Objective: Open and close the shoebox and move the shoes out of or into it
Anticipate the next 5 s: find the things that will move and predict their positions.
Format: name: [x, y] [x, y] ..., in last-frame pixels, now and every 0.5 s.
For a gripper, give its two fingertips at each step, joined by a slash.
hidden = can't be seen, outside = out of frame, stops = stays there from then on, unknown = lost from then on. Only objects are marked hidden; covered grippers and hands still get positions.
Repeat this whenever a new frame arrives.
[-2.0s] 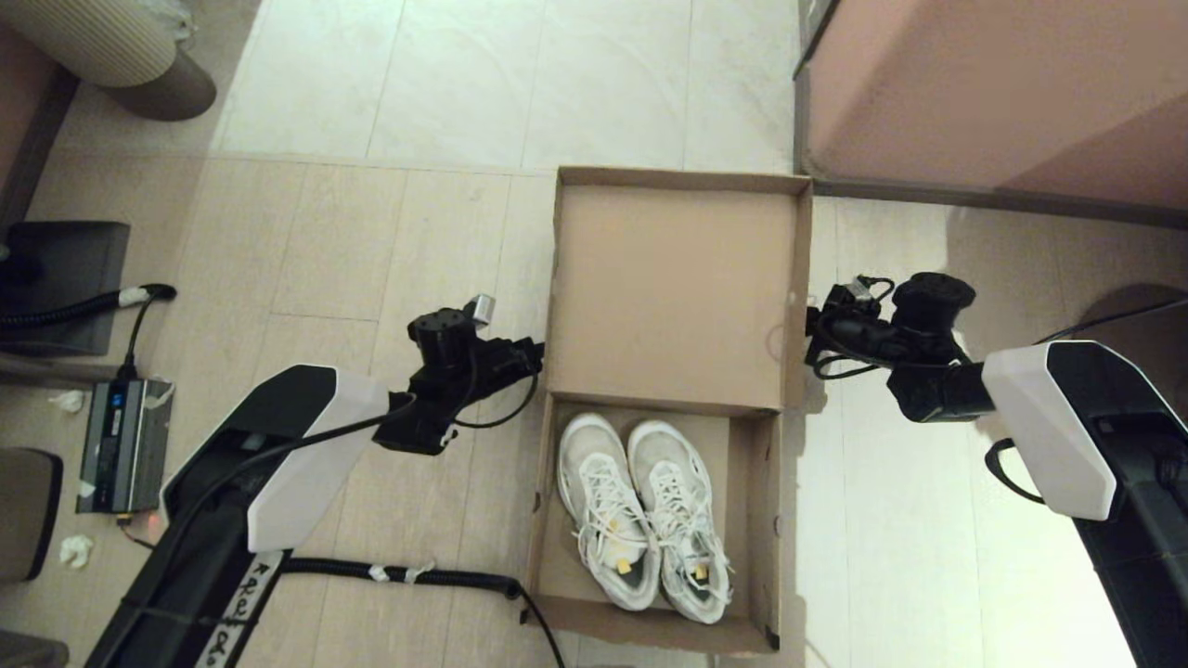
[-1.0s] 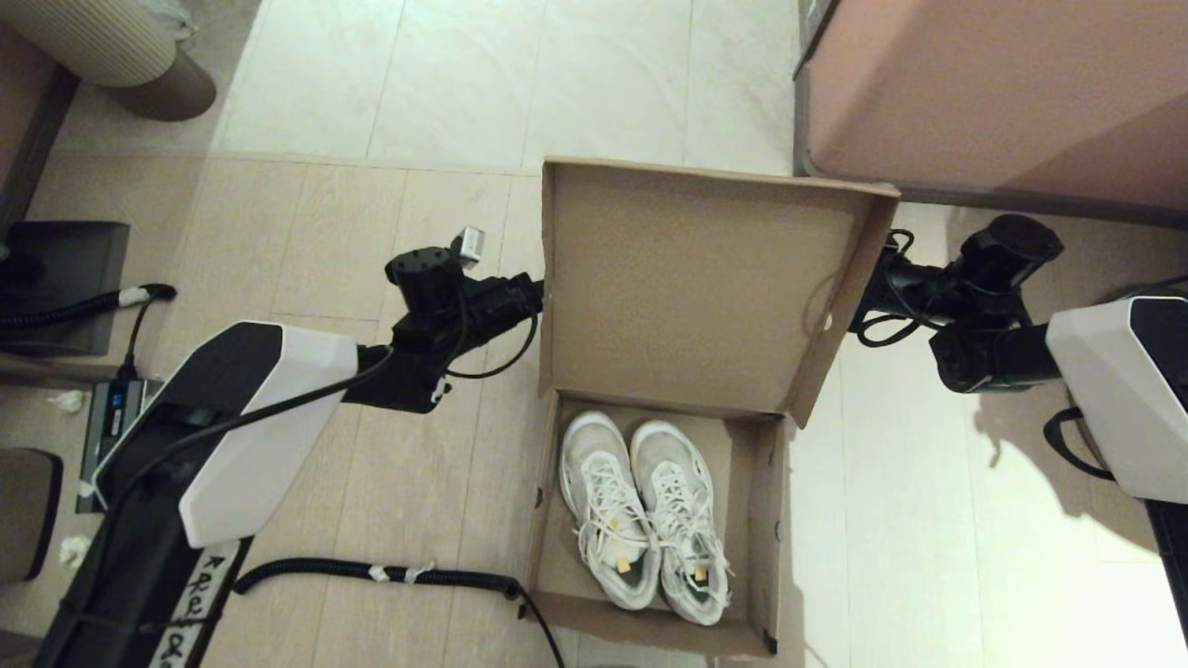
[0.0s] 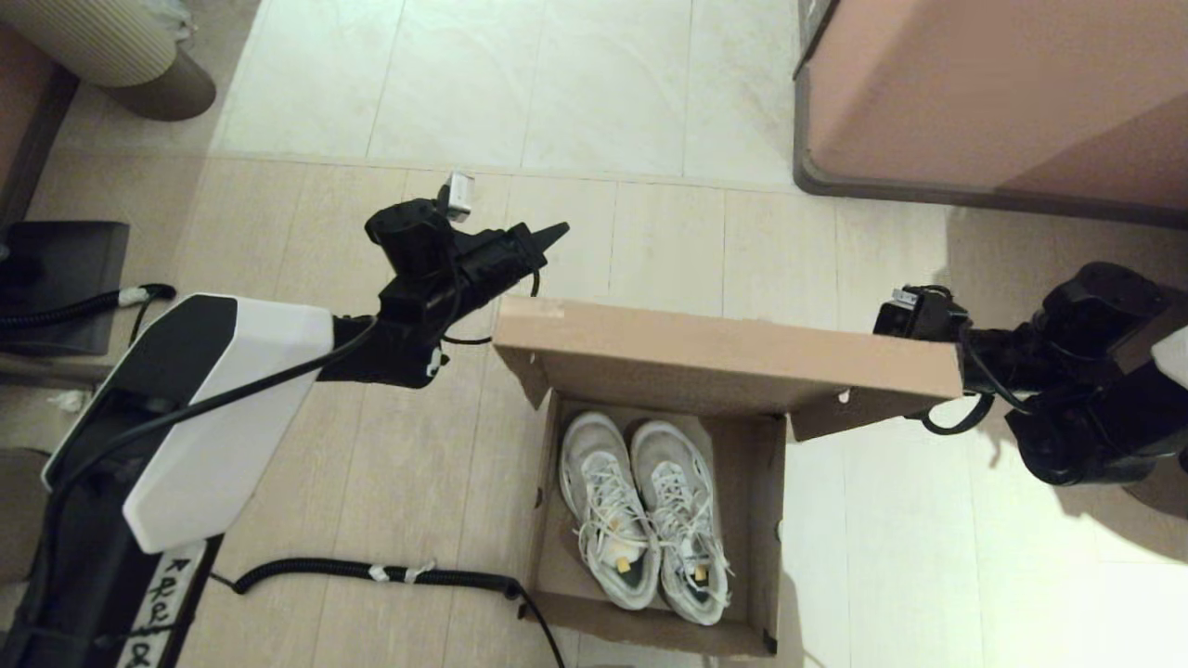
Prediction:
brown cardboard shoebox: [691, 455] [681, 480] [672, 505] [663, 529] [663, 529] [663, 529] [663, 529] [663, 529] [662, 525] [659, 511] [661, 505]
robot's left gripper: [569, 235]/[570, 234] [631, 258]/[633, 257] [645, 308]/[647, 308] [619, 298]/[621, 298] [535, 404]/[537, 405] [526, 407]/[528, 408] [523, 416]/[525, 416] [530, 417]/[532, 418] [539, 394]/[541, 394] [547, 372]/[549, 372] [519, 391]/[521, 391]
robot's right gripper: [828, 344]/[827, 347] [842, 394]/[841, 397] [834, 340]/[833, 343] [830, 265]/[829, 267] [848, 344]/[850, 345] [833, 424]/[835, 424] [808, 447]/[810, 448] [785, 468]/[787, 468] [770, 443]/[772, 443] [761, 421]/[764, 421] [787, 437]/[789, 438]

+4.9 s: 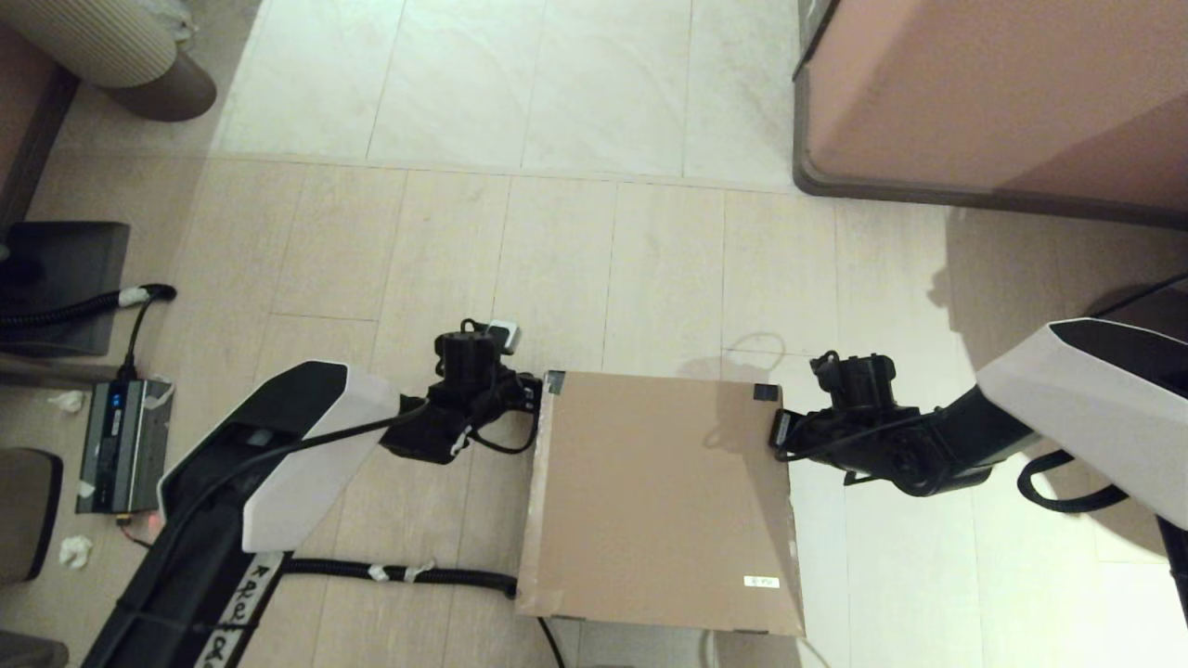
robot's left gripper: [531, 381]/[533, 381] [494, 390]/[496, 391] [526, 429]/[528, 429] [546, 400]/[547, 400] [541, 361]/[543, 361] [486, 360]/[488, 360] [370, 328]/[372, 328] [100, 437]/[104, 437] outside outside outside
robot's right gripper: [775, 428]/[777, 429] [821, 441]/[823, 442] [803, 462]/[804, 463] [776, 458]/[777, 458] [772, 396]/[773, 397] [820, 374]/[822, 374] [946, 324]/[948, 324] outside outside outside outside

